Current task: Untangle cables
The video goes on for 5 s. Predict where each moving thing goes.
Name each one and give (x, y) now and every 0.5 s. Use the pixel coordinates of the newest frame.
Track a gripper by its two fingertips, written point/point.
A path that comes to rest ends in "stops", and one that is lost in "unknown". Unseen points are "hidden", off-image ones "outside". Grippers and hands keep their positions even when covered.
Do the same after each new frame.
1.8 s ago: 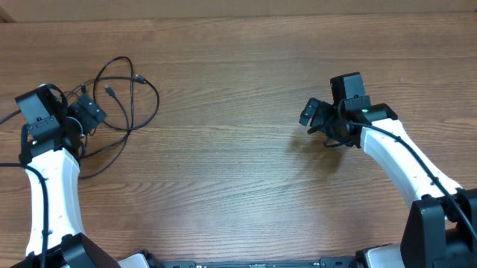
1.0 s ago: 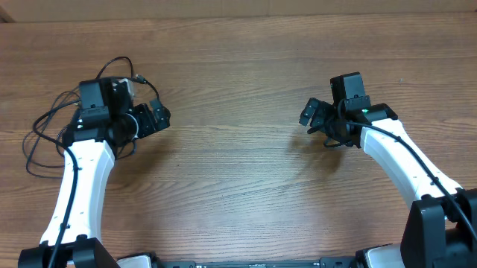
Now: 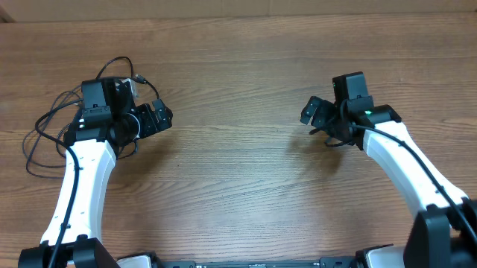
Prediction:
robot's right gripper: (305, 113)/(336, 128) (319, 94)/(351, 109) (345, 96)/(378, 108) (341, 95)/(374, 108) (338, 136)/(373, 151) (345, 172)/(379, 185) (344, 201)/(378, 214) (350, 204)/(382, 212) (357, 182)/(386, 182) (342, 155)/(369, 153) (330, 153)/(356, 150)

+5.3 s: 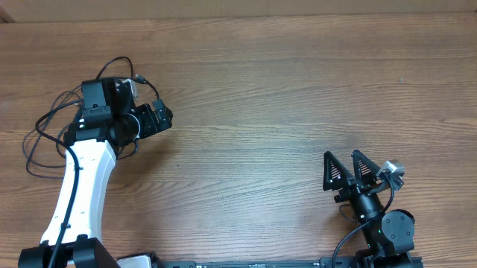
robot's left gripper: (141, 128)/(171, 115) (141, 128)/(171, 115) (141, 128)/(171, 115) (141, 128)/(171, 115) (141, 128)/(171, 115) (141, 128)/(171, 115) (141, 128)/(171, 115) (135, 121)/(167, 109) (126, 116)/(161, 104) (130, 126)/(164, 114) (123, 139)/(160, 130)
robot's right gripper: (329, 154)/(354, 153) (329, 154)/(354, 153) (328, 155)/(362, 150) (332, 154)/(373, 147) stops

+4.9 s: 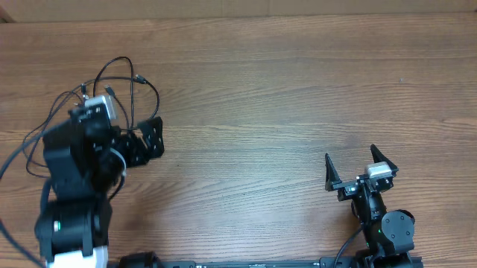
robot's left gripper: (122, 130)/(159, 121) (128, 156)/(164, 146) (130, 160)/(166, 155) (125, 167)/(165, 166) (106, 156)/(153, 163) (107, 146)/(154, 154) (125, 147)/(165, 151) (138, 156)/(173, 158) (138, 156)/(173, 158) (130, 156)/(169, 157) (114, 161)/(153, 156)

